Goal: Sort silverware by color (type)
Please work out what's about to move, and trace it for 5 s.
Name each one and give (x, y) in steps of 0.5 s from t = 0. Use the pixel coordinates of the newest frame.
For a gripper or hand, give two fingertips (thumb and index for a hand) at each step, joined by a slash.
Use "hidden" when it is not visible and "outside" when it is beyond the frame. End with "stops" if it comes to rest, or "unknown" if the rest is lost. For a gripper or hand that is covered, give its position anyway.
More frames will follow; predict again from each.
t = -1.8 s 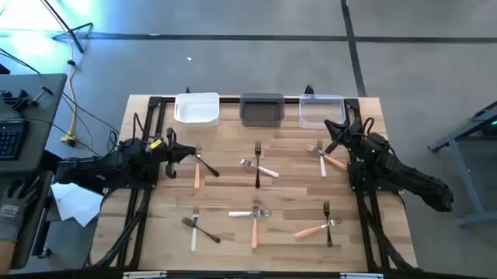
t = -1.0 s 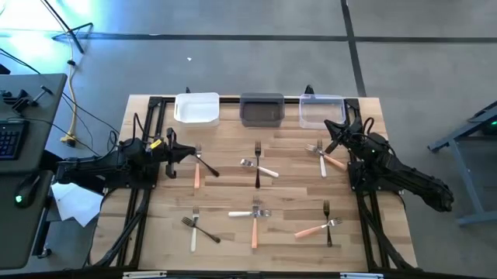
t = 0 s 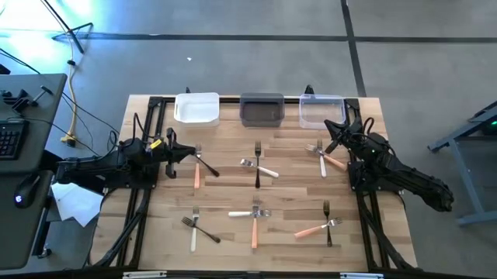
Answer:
robot's left gripper: (195, 149)/(195, 149) (195, 149)/(195, 149) (195, 149)/(195, 149) (194, 148)/(194, 148) (194, 146)/(194, 147) (193, 141)/(193, 141) stops
robot's right gripper: (326, 120)/(326, 120) (326, 120)/(326, 120) (326, 120)/(326, 120) (326, 122)/(326, 122) (321, 121)/(321, 121) (298, 123)/(298, 122) (283, 144)/(284, 138) (271, 160)/(273, 153) (264, 172)/(266, 162) (263, 175)/(266, 165) (262, 172)/(264, 166)

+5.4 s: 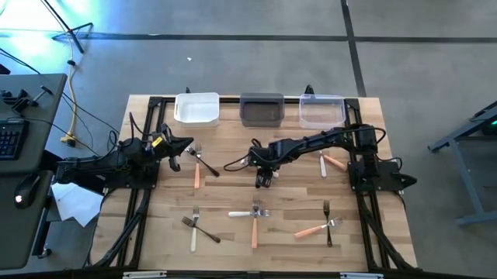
white-handled fork: (259, 168) (261, 167) (268, 154) (282, 140) (299, 132) (315, 123) (320, 118) stops
robot's right gripper: (263, 172)/(265, 166) (264, 170)/(265, 168) (264, 164)/(264, 161) (315, 122)/(316, 120) (326, 115)/(327, 113) (311, 132)/(312, 131) (322, 113)/(323, 111) (323, 116)/(324, 115) (322, 118)/(323, 116) (323, 111)/(327, 106) (304, 126)/(304, 126)

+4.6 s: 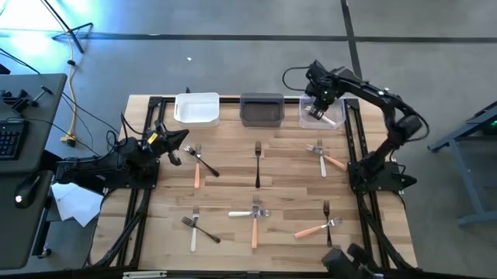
black fork: (202, 161) (202, 161) (202, 161) (202, 161) (202, 161) (202, 161) (200, 160) (198, 147) (199, 127) (199, 111) (197, 113)
robot's left gripper: (189, 131)/(189, 131) (191, 136)/(191, 136) (201, 143)/(201, 144) (208, 157)/(208, 157) (211, 160)/(210, 165) (207, 160)/(204, 166) (204, 163)/(204, 163) (206, 149)/(206, 150) (202, 117)/(202, 117) stops
robot's right gripper: (320, 107)/(322, 104) (297, 135)/(297, 135) (284, 144)/(284, 144) stops

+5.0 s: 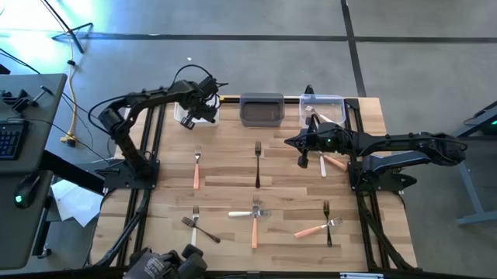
black fork: (197, 113) (196, 112) (192, 110) (188, 109) (186, 109) (185, 109) (185, 110) stops
white plastic container: (196, 109) (196, 109) (190, 110) (183, 111) (180, 110) stops
hand on the left: (172, 267)/(172, 253) (172, 264)/(171, 250) (169, 263)/(165, 249) (165, 262)/(159, 248) (163, 262)/(156, 246) (164, 262)/(157, 246) (165, 265)/(158, 249) (162, 268)/(155, 253) (159, 268)/(152, 253) (163, 269)/(157, 255) (166, 270)/(162, 257)
robot's left gripper: (200, 114)/(200, 114) (199, 112)/(199, 112) (196, 109)/(196, 109) (189, 108)/(189, 108) (183, 105)/(183, 105) (183, 102)/(183, 102) (183, 101)/(183, 101) (183, 107)/(183, 107) (180, 106)/(180, 106) (181, 103)/(179, 106) (198, 108)/(198, 108)

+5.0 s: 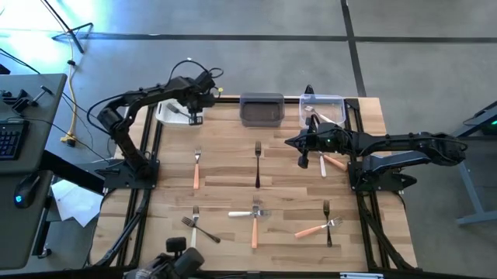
black fork: (183, 112) (189, 112) (195, 112) stops
white plastic container: (179, 111) (186, 110) (193, 110) stops
hand on the left: (166, 270)/(162, 257) (173, 269)/(171, 255) (179, 267)/(179, 253) (172, 272)/(171, 259) outside outside outside outside outside outside outside
robot's left gripper: (198, 108)/(198, 108) (207, 102)/(207, 102) (215, 105)/(215, 105) (215, 99)/(215, 99) (214, 105)/(214, 105) (215, 122)/(215, 122) (216, 126)/(217, 126) stops
robot's right gripper: (285, 141)/(285, 141) (285, 141)/(285, 141) (285, 141)/(285, 141) (290, 140)/(290, 140) (310, 150)/(312, 147) (314, 153)/(318, 147) (314, 155)/(318, 149) (315, 153)/(317, 150) (314, 153)/(317, 147) (314, 152)/(315, 149) (311, 149)/(312, 146)

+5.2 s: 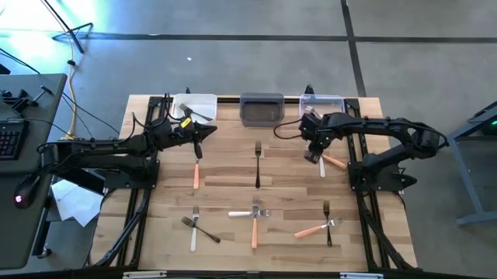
pink-handled fork: (326, 157) (326, 157) (326, 157) (314, 145) (293, 127) (270, 108) (267, 105) (266, 106) (264, 107) (262, 110) (260, 112)
hand on the right: outside outside outside outside outside (273, 274)/(280, 262) (273, 269)/(279, 256) (272, 267)/(278, 253) (271, 267)/(277, 253) (269, 265)/(277, 250) (268, 263)/(277, 248)
robot's right gripper: (313, 151)/(315, 147) (313, 154)/(316, 147) (312, 155)/(314, 150) (311, 152)/(312, 148) (286, 130)/(288, 126) (256, 104)/(256, 100) (256, 105)/(257, 102) (252, 101)/(254, 98) (251, 101)/(253, 98) (252, 105)/(254, 103) (251, 105)/(255, 98)

